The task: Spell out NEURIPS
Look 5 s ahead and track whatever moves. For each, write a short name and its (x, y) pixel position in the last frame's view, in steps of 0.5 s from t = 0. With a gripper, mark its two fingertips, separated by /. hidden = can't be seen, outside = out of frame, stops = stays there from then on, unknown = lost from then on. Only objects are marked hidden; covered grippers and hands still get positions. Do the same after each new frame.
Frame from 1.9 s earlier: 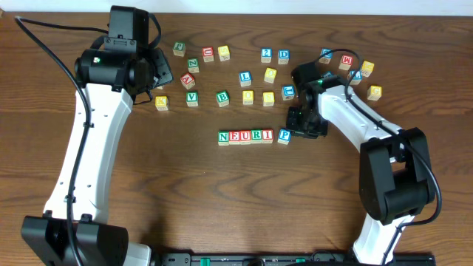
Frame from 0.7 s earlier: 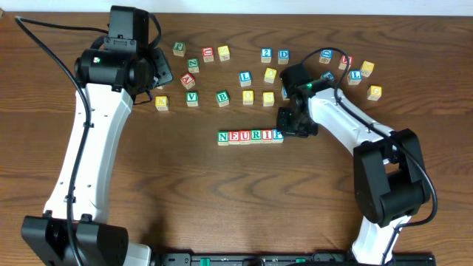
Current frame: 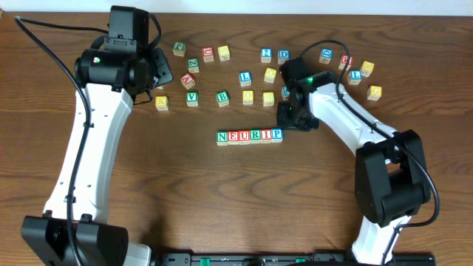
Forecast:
robot's left gripper: (150, 71)/(164, 66) (150, 71)/(164, 66) (150, 71)/(165, 66) (136, 64)/(151, 60) (135, 65)/(151, 60) (136, 67)/(151, 63) (136, 66)/(151, 62) (136, 66)/(151, 62) (133, 65)/(149, 60) (130, 65)/(146, 60) (129, 65)/(145, 60)
robot's right gripper: (285, 125)/(295, 126) (283, 101)/(297, 102) (279, 82)/(295, 82) (273, 63)/(291, 62) (272, 61)/(292, 60) (270, 61)/(294, 60) (264, 61)/(300, 60) (263, 59)/(300, 57) (264, 58)/(299, 57) (261, 67)/(284, 68) (262, 86)/(280, 87)

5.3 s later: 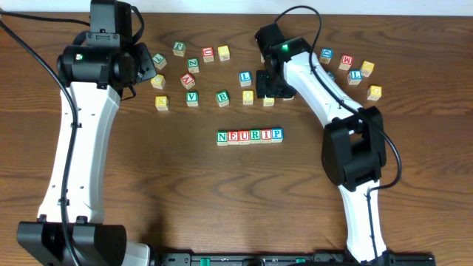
yellow S block: (268, 99) (268, 99) (268, 99) (268, 99) (269, 99) (274, 99) (284, 96) (294, 113) (296, 128) (296, 131) (297, 135)
robot's right gripper: (262, 94)/(278, 94) (262, 91)/(276, 92) (263, 91)/(276, 92) (263, 93)/(276, 93) (265, 96)/(275, 96) (268, 98)/(275, 98) (279, 92)/(287, 92) (290, 107)/(297, 106) (292, 127)/(299, 127) stops

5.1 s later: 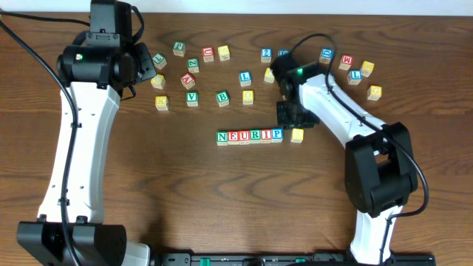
yellow S block: (297, 135) (297, 135) (297, 135) (296, 135) (295, 135) (291, 135) (290, 135) (287, 135) stops
robot's right gripper: (292, 125)/(302, 124) (316, 122)/(327, 123) (310, 136)/(320, 137) (307, 137)/(317, 138) (303, 135)/(313, 136) (299, 133)/(309, 134) (298, 131)/(307, 132) (295, 130)/(304, 131) (291, 131)/(302, 131) (294, 114)/(307, 114) (304, 78)/(329, 77)

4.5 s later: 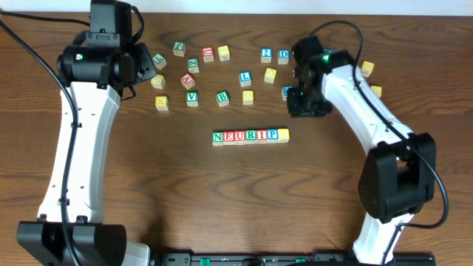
robot's right gripper: (294, 114)/(307, 114) (304, 78)/(329, 77) (304, 77)/(349, 76) (318, 82)/(367, 81) (372, 79)/(429, 86) (372, 112)/(422, 118) (356, 145)/(398, 150) (348, 148)/(388, 152) stops

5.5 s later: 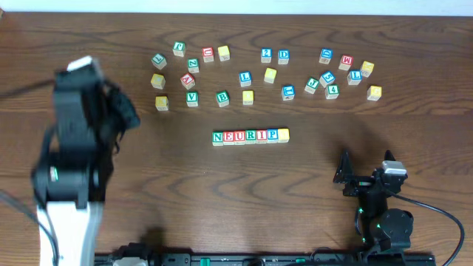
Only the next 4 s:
robot's left gripper: (105, 92)/(122, 87) (106, 131)/(123, 128) (119, 149)/(135, 147) stops

